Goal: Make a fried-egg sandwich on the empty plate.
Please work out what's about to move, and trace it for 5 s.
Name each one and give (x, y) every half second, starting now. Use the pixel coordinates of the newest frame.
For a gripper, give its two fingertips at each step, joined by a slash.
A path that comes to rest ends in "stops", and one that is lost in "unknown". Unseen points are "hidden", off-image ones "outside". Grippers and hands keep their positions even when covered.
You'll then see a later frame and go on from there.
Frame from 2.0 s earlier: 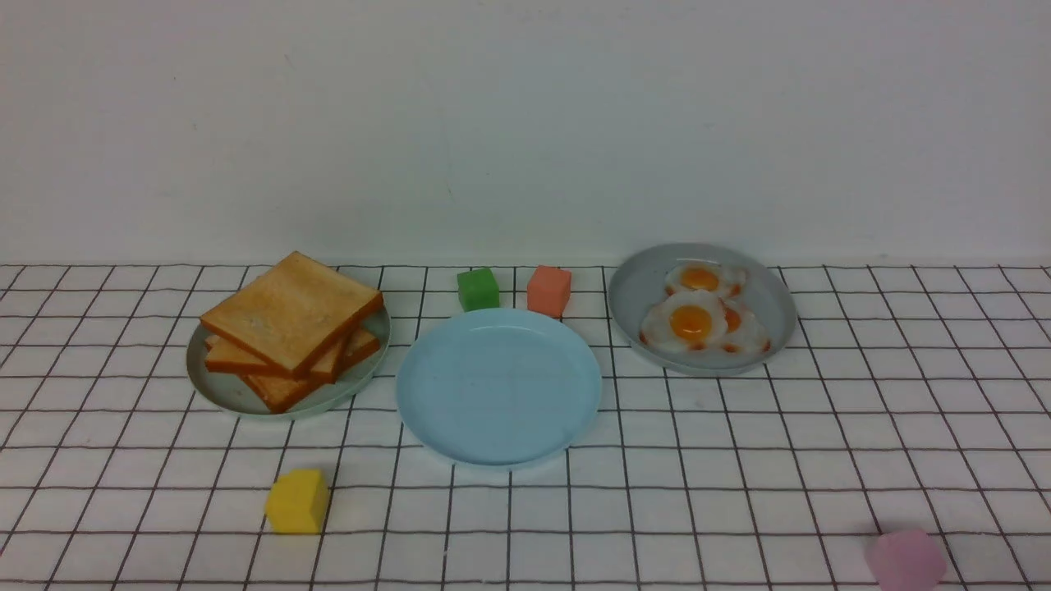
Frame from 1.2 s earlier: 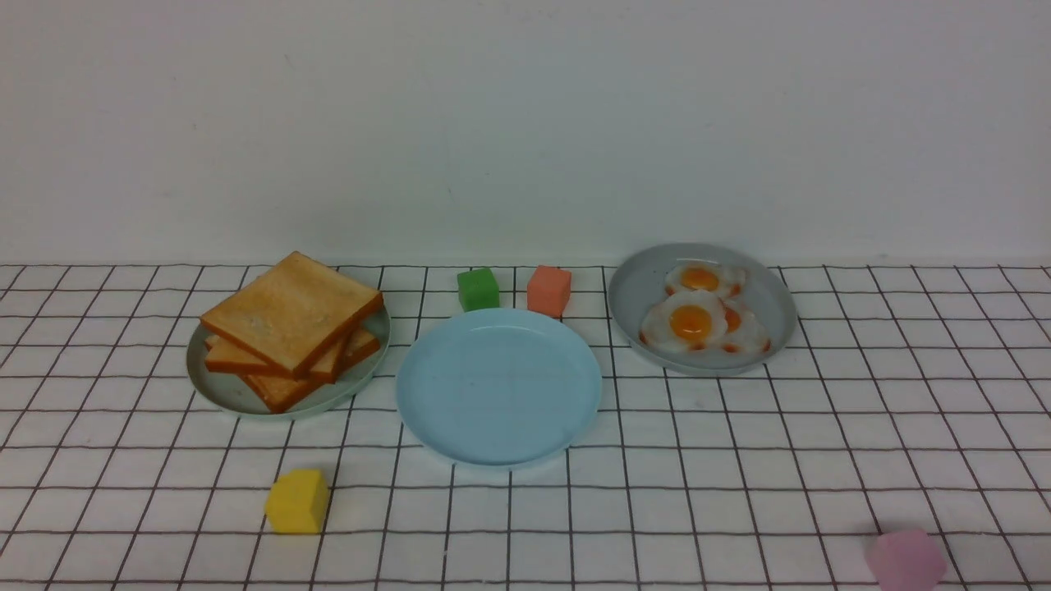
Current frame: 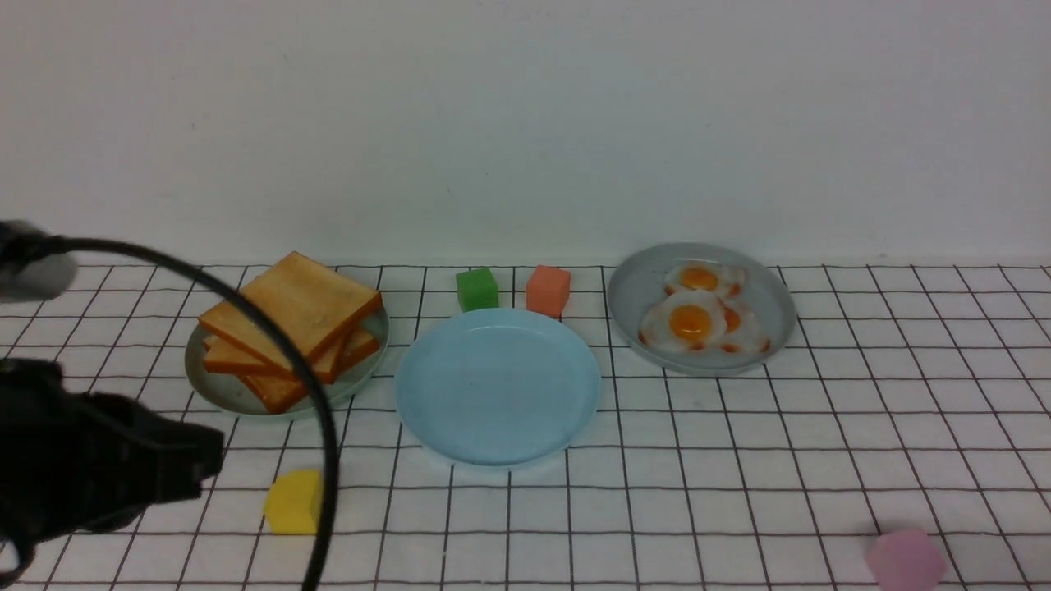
toast slice: (292, 312) (292, 312) (292, 312) (292, 312) (289, 312) (356, 315) (480, 346) (498, 394) stops
robot's left gripper: (200, 454)/(200, 454) (303, 424)/(303, 424) (322, 331)/(322, 331) (297, 311)/(329, 321) (299, 334)/(333, 347) (333, 263)/(336, 264) (517, 354)/(520, 356) (494, 374)/(535, 404) (413, 275)/(413, 275) (149, 459)/(149, 459) (109, 425)/(109, 425)
robot's right gripper: outside outside outside outside outside outside outside outside (967, 398)/(976, 397) (770, 311)/(785, 308) (696, 293)/(735, 285)

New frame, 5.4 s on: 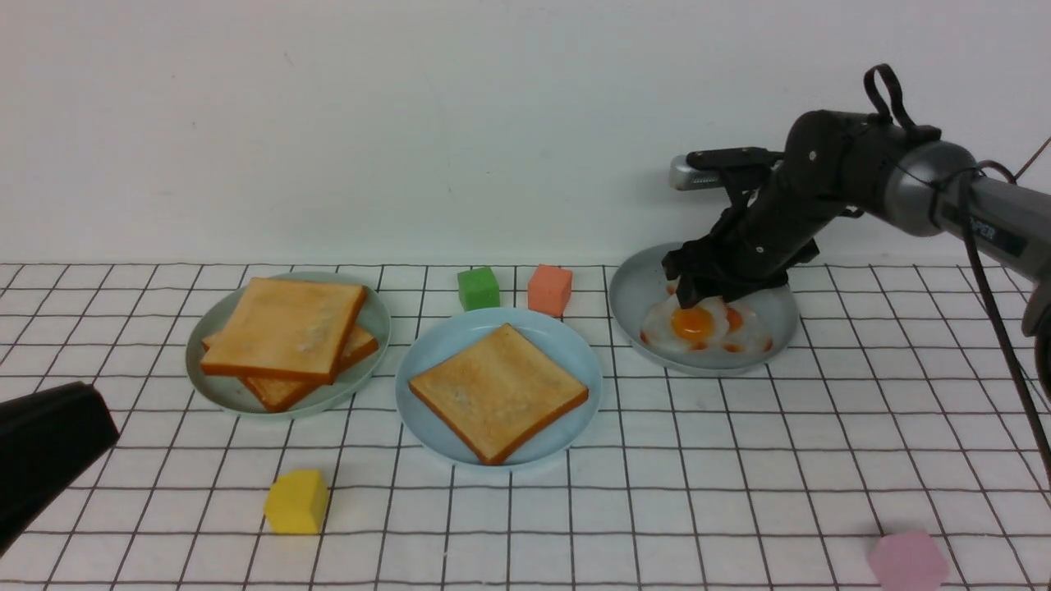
fried egg: (685, 322) (685, 322) (677, 322) (691, 282) (599, 296) (476, 358) (486, 364) (501, 373) stops
robot's left gripper: (103, 411)/(103, 411) (109, 416)/(109, 416) (109, 417)/(110, 417) (108, 416)/(110, 417) (109, 424)/(112, 426) (114, 451)/(117, 453) (113, 451)/(118, 455) (140, 533)/(146, 538) (284, 460)/(284, 460) (315, 336)/(316, 336) (320, 312)/(362, 316)
robot's right gripper: (683, 298)/(721, 292) (680, 298)/(718, 292) (689, 300)/(711, 297) (707, 244)/(715, 243) (636, 200)/(644, 202) (496, 305)/(504, 307) (504, 316)/(513, 318) (553, 308)/(599, 305) (823, 213)/(823, 213) outside outside

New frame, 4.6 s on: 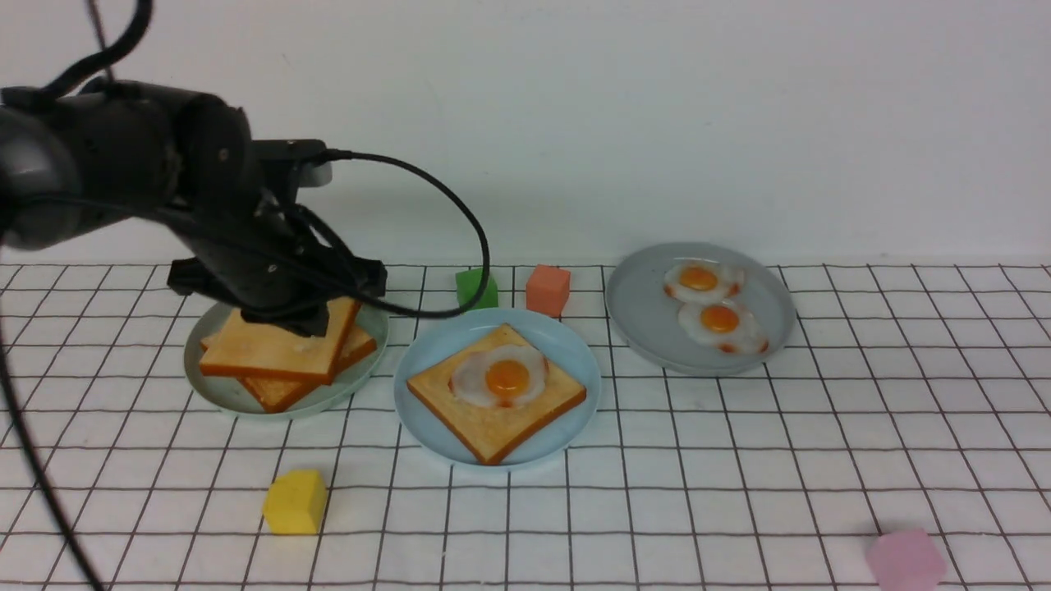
toast slice: (287, 330) (287, 330) (284, 332) (321, 331) (448, 357) (486, 373) (490, 382) (493, 391) stops
robot's left gripper: (316, 323)/(323, 323) (314, 320)/(357, 326) (322, 334)/(341, 338) (325, 239)/(327, 239) (528, 351)/(530, 352) (534, 380)/(536, 381) (528, 377)/(553, 399) (522, 315)/(547, 331) (220, 375)/(220, 375) outside outside

